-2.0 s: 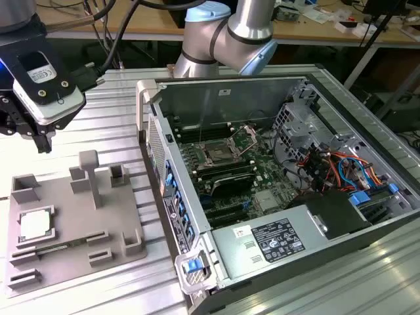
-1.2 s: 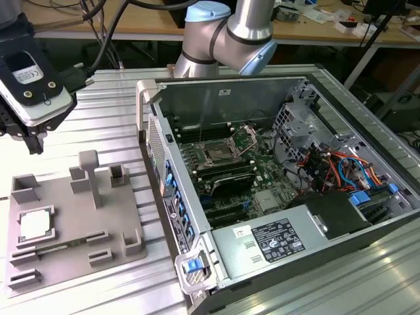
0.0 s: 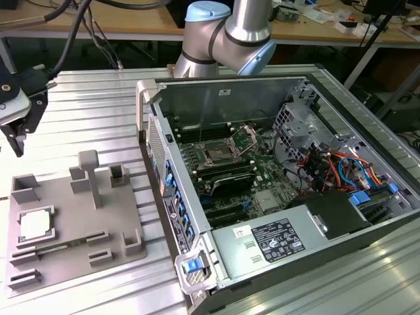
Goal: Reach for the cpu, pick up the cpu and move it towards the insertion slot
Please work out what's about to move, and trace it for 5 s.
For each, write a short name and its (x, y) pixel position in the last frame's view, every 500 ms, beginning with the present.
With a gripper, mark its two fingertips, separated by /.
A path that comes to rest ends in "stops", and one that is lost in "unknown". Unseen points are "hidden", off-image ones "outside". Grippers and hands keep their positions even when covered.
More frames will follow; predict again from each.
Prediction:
gripper: (21, 157)/(9, 158) (23, 159)/outside (26, 163)/outside (26, 169)/outside (26, 169)/outside (26, 169)/outside stops

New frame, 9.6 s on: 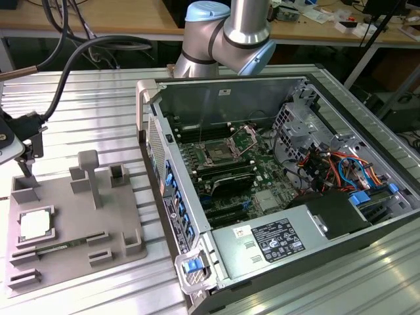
gripper: (31, 176)/outside (31, 177)/outside (32, 178)/outside (32, 179)/outside (32, 179)/outside (33, 180)/outside (33, 180)/outside (33, 181)/outside (34, 182)/outside stops

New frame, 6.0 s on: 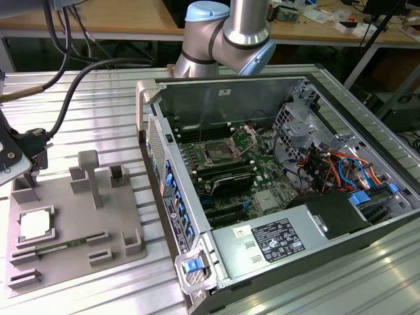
gripper: (35, 186)/outside (36, 187)/outside (36, 188)/outside (37, 189)/outside (37, 190)/outside (38, 191)/outside (38, 192)/outside (39, 193)/outside (39, 195)/outside (40, 197)/outside (41, 199)/outside

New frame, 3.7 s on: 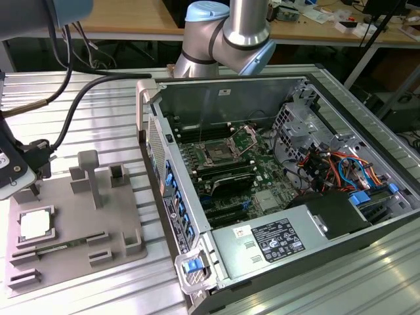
gripper: (39, 193)/outside (40, 196)/outside (41, 198)/outside (41, 200)/outside (42, 202)/outside (42, 203)/outside (42, 203)/outside (42, 203)/outside (43, 205)/(1, 214) (45, 207)/(3, 217) (46, 207)/(5, 216)

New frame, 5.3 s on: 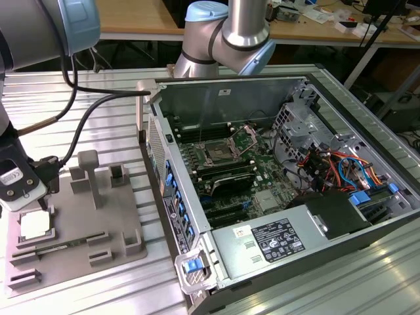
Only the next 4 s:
gripper: (47, 208)/(6, 217) (50, 209)/(9, 218) (51, 213)/(11, 222) (55, 216)/(11, 226) (56, 218)/(14, 228) (58, 221)/(17, 231) (58, 222)/(17, 232) (58, 222)/(17, 232) (56, 223)/(21, 232)

